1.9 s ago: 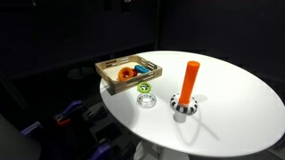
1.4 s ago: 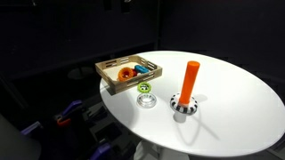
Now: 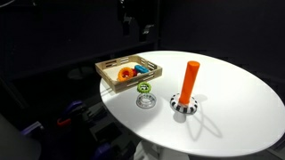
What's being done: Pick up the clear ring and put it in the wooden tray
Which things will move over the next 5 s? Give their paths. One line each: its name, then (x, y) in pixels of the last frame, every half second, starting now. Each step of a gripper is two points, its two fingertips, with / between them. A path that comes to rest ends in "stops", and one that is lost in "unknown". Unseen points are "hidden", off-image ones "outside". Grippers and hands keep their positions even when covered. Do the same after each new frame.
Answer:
gripper: (142, 43)/(127, 38) (147, 57)/(132, 50) (146, 59)/(132, 52) (149, 76)/(137, 67) (152, 93)/(141, 83) (156, 107)/(146, 95) (155, 112)/(146, 99) (155, 112)/(146, 100) (155, 112)/(148, 102) (155, 112)/(149, 104) (153, 110)/(151, 107)

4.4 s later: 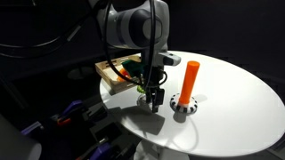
clear ring: (147, 101) (149, 103) (149, 94) (150, 84) (145, 76) (144, 75) (144, 73) (143, 69) (141, 68) (140, 68) (138, 68)
gripper: (155, 112)/(149, 104) (153, 111)/(151, 107) (155, 108)/(153, 104) (154, 90)/(152, 88) (147, 81)/(146, 79) (147, 81)/(145, 79) (146, 78)/(144, 76) (146, 72)/(144, 70) (146, 70)/(144, 68) (143, 70)/(141, 68) (146, 69)/(139, 65)

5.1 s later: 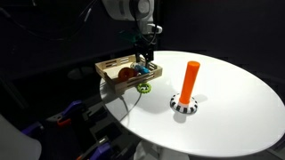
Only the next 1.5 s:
gripper: (147, 68)/(138, 63) (146, 62)/(136, 57) (141, 57)/(129, 51) (141, 50)/(128, 44)

